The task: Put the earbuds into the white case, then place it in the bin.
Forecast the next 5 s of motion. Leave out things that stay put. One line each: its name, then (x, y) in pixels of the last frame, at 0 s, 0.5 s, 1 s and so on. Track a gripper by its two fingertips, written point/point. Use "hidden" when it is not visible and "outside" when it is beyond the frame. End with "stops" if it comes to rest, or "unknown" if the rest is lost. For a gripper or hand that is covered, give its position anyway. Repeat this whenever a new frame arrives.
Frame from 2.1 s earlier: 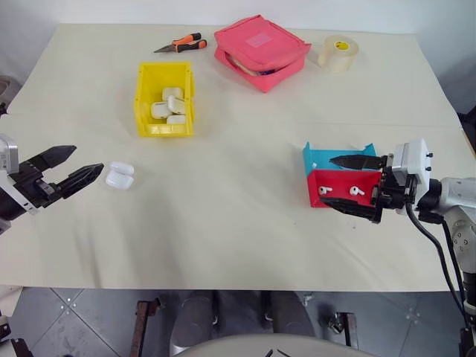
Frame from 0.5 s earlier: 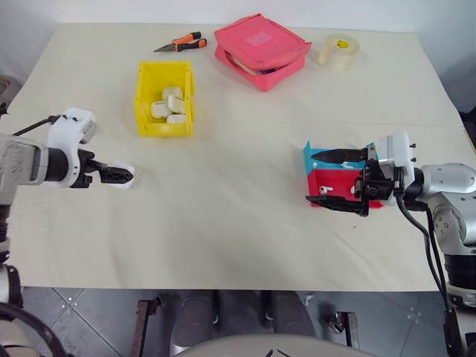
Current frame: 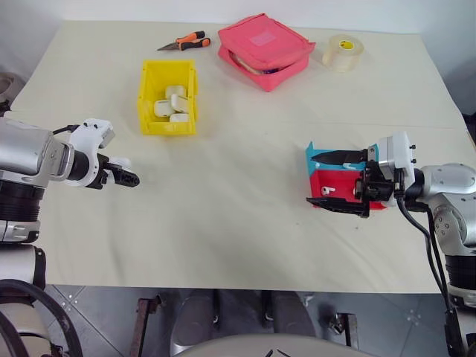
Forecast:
white earbud charging case: (120, 172) (120, 174) (129, 170) (129, 169) (135, 163) (176, 135) (266, 123) (291, 168) (298, 183) (299, 191) (301, 199)
left gripper: (123, 169)/(140, 181) (94, 178)/(108, 187) (115, 171)/(128, 181) (131, 166)/(143, 177) (137, 160)/(149, 169) (178, 134)/(191, 147) (265, 113)/(277, 143) (299, 155)/(295, 190) (306, 170)/(301, 205) (305, 180)/(304, 212) (307, 187)/(307, 220)
right gripper: (310, 158)/(306, 199) (315, 161)/(310, 202) (314, 158)/(308, 198) (313, 161)/(307, 200) (315, 164)/(309, 203) (330, 162)/(321, 201) (366, 164)/(346, 200) (375, 183)/(356, 213) (371, 182)/(361, 204) (368, 182)/(360, 202) (365, 180)/(359, 197)

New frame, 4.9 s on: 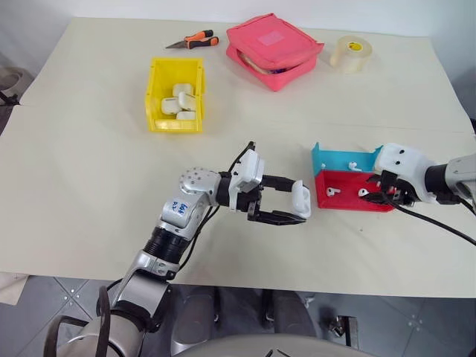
white earbud charging case: (301, 199) (302, 199) (302, 202) (302, 202) (301, 199) (300, 192) (293, 194) stops
white earbud: (365, 193) (365, 193) (365, 193) (363, 188) (351, 170) (318, 169) (312, 167) (297, 178) (298, 181) (298, 183) (297, 186)
left gripper: (307, 187)/(306, 220) (309, 187)/(308, 219) (308, 190)/(307, 223) (308, 190)/(307, 223) (308, 187)/(306, 220) (309, 178)/(306, 214) (300, 180)/(298, 216) (301, 179)/(300, 215) (303, 182)/(301, 217) (302, 182)/(299, 217) (300, 181)/(297, 217)
right gripper: (366, 180)/(359, 197) (363, 179)/(358, 196) (363, 182)/(358, 199) (359, 183)/(357, 193) (349, 165)/(344, 174) (316, 162)/(310, 173) (309, 159)/(303, 171) (296, 172)/(289, 183) (297, 173)/(291, 185) (303, 172)/(293, 190) (309, 170)/(295, 195)

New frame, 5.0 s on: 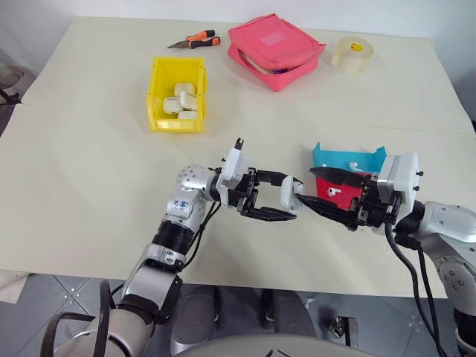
white earbud charging case: (292, 196) (283, 169) (283, 166) (284, 164) (288, 167) (288, 173) (286, 172) stops
white earbud: (297, 186) (288, 161) (286, 158) (288, 156) (292, 159) (291, 166) (290, 164) stops
left gripper: (300, 181)/(297, 217) (290, 156)/(291, 188) (289, 152)/(290, 185) (290, 151)/(293, 184) (294, 153)/(296, 186) (295, 159)/(295, 193) (293, 158)/(294, 191) stops
right gripper: (309, 170)/(295, 195) (341, 155)/(328, 181) (364, 150)/(353, 161) (358, 156)/(350, 162) (355, 159)/(348, 165) (353, 159)/(346, 166) (351, 159)/(345, 165) (350, 155)/(350, 163) (357, 150)/(359, 158) (367, 149)/(367, 155) (364, 156)/(360, 162)

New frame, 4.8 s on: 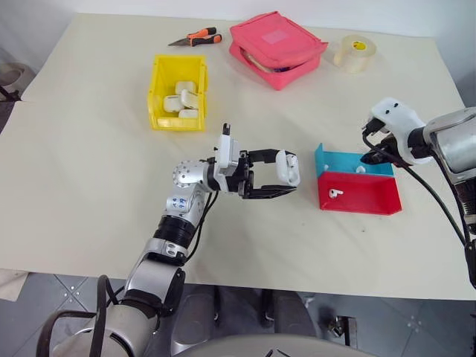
white earbud charging case: (288, 169) (282, 169) (276, 168) (273, 169) (274, 167) stops
white earbud: (292, 161) (286, 161) (280, 161) (275, 162) (277, 159) stops
white earbud: (361, 170) (359, 169) (358, 169) (357, 168) (355, 164) (354, 161) hidden (360, 163) stops
left gripper: (295, 155)/(297, 188) (288, 155)/(292, 187) (282, 155)/(286, 186) (277, 156)/(282, 187) (278, 154)/(284, 185) stops
right gripper: (364, 155)/(360, 160) (363, 159)/(359, 164) (362, 163)/(358, 169) (360, 165)/(357, 171) (358, 161)/(355, 166) (357, 157)/(354, 161) (349, 162)/(344, 167) (355, 167)/(349, 172) (361, 162)/(356, 167) (363, 157)/(359, 162) (361, 156)/(358, 161)

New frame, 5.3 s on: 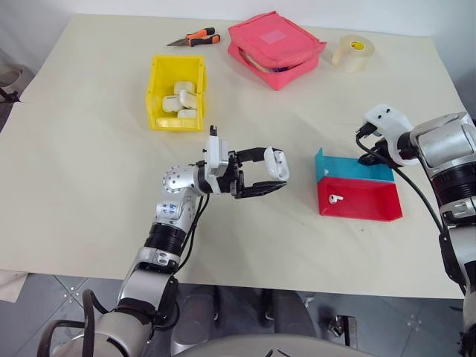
white earbud charging case: (277, 164) (277, 164) (288, 168) (299, 172) (300, 170) (296, 177) (295, 181) (294, 180) (294, 178) (295, 177) (294, 173)
white earbud: (279, 157) (279, 156) (292, 161) (305, 165) (306, 163) (302, 170) (301, 173) (300, 171) (301, 166) (302, 163) (301, 159)
white earbud: hidden hidden hidden (326, 145) (309, 168) (299, 180) (298, 186) (297, 183) (298, 177) (300, 174) (300, 170)
left gripper: (281, 152)/(287, 183) (280, 150)/(286, 181) (294, 155)/(295, 189) (307, 159)/(305, 195) (308, 158)/(305, 193) (304, 166)/(301, 200) (303, 170)/(299, 203) (301, 169)/(298, 202) (300, 166)/(297, 200) (301, 163)/(299, 198) (300, 159)/(299, 195)
right gripper: (361, 156)/(358, 161) (361, 155)/(357, 160) (345, 144)/(339, 152) (326, 139)/(318, 151) (310, 162)/(303, 174) (300, 174)/(293, 186) (298, 179)/(292, 193) (301, 176)/(294, 191) (308, 175)/(299, 191) (314, 176)/(305, 192) (324, 158)/(312, 173)

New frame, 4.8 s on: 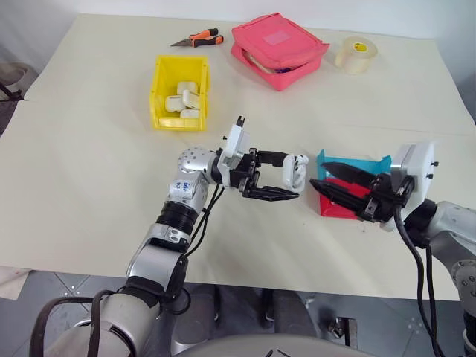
white earbud: (300, 171) (298, 170) (300, 169) (300, 170) (299, 172) (297, 178) stops
right gripper: (321, 164)/(309, 181) (330, 149)/(316, 162) (325, 146)/(311, 157) (319, 148)/(305, 161) (315, 151)/(302, 164) (311, 159)/(299, 173) (314, 161)/(301, 176) (312, 165)/(300, 181) (317, 161)/(304, 176) (321, 156)/(307, 170) (328, 144)/(312, 158)

